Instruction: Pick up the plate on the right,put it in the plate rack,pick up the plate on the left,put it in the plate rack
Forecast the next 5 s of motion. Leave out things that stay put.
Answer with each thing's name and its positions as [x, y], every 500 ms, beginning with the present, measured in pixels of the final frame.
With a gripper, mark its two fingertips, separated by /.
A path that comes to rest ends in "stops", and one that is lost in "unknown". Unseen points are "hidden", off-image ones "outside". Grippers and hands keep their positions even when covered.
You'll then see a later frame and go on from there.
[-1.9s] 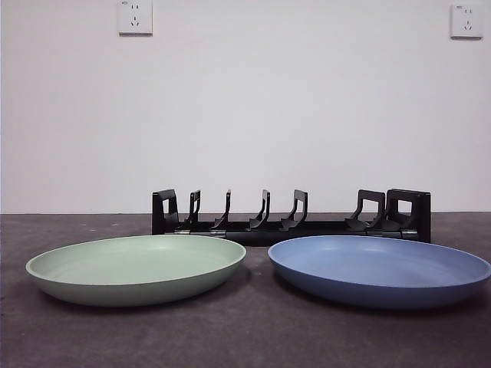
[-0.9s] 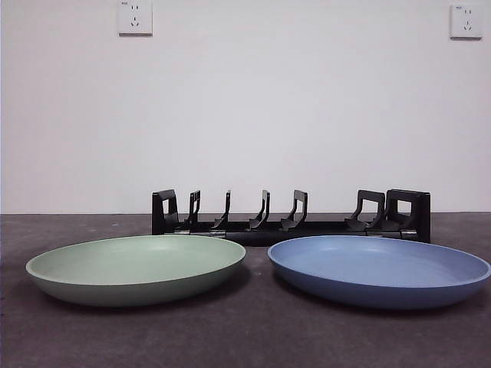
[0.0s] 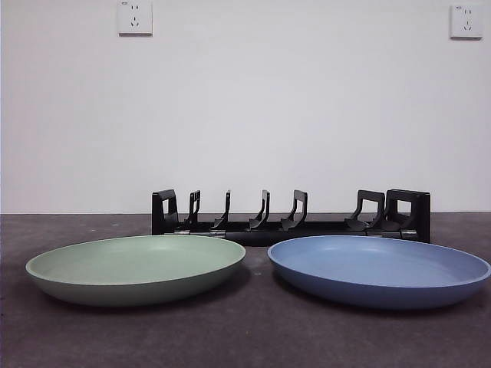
blue plate: [379, 271] [379, 271] [379, 271] [379, 271] [373, 271] [363, 238] [343, 86] [325, 14] [313, 10] [296, 16] [269, 17]
left gripper: outside outside outside outside outside outside [199, 25]/[226, 0] [211, 21]/[230, 0] [222, 18]/[230, 4] [234, 10]/[239, 4] [245, 1]/[250, 0]
right gripper: outside [457, 49]/[489, 64] [425, 181]/[489, 198] [417, 236]/[487, 250] [431, 256]/[463, 258] [432, 229]/[443, 226] [419, 93]/[427, 97] [404, 32]/[411, 40] [393, 30]/[400, 40] outside outside

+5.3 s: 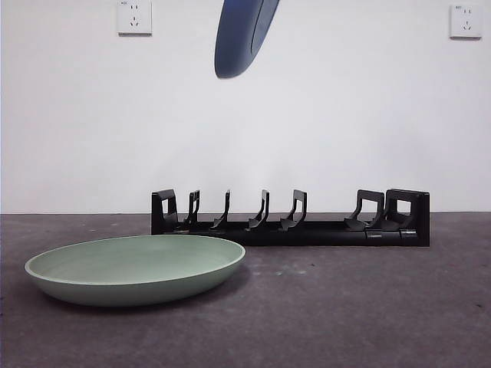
blue plate: [249, 9] [238, 65] [224, 124] [221, 160] [219, 174] stops
left gripper: outside [252, 34]/[254, 28] [239, 103]/[241, 98] [237, 141]/[240, 137] [228, 159]/[239, 154] [217, 151]/[241, 145] [207, 94]/[227, 82] [186, 35]/[206, 17] outside outside outside
right gripper: outside outside outside outside outside outside outside outside [243, 170]/[294, 198] [211, 234]/[264, 252] [215, 257]/[246, 263]

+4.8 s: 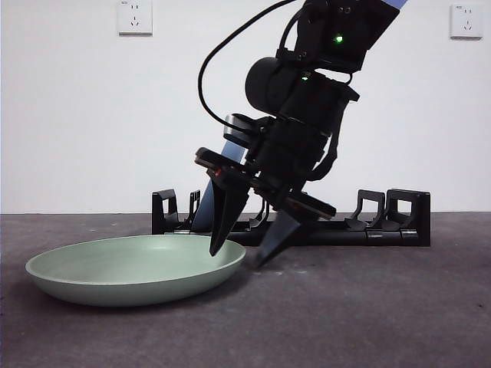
green plate: [136, 270] [119, 272] [138, 167] [213, 57] [248, 27] [268, 30] [304, 23] [311, 30] [319, 77] [287, 131] [286, 157]
left gripper: outside outside outside [150, 71]/[184, 0] [164, 56]/[186, 13] [175, 48]/[184, 31] outside outside [339, 59]/[341, 53] [306, 115]/[308, 109] [305, 142]/[307, 137]
right gripper: [213, 255]/[257, 266] [219, 259]/[228, 257] [242, 163]/[251, 163] [313, 69]/[321, 74] [347, 45]/[356, 51] [353, 48]/[363, 55] outside outside outside outside outside

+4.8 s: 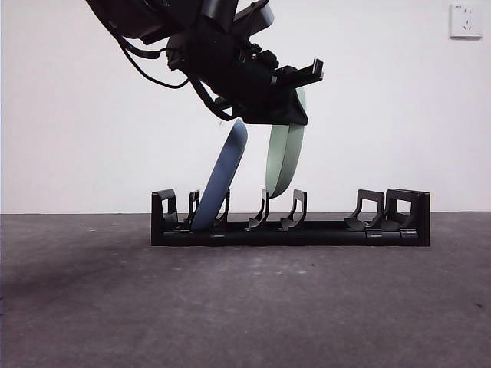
green plate: [286, 141] [286, 176] [296, 177] stops
left gripper: [306, 124]/[308, 119] [304, 163]/[307, 158] [300, 166]/[325, 163] [281, 29]/[311, 13] outside outside outside outside outside outside outside

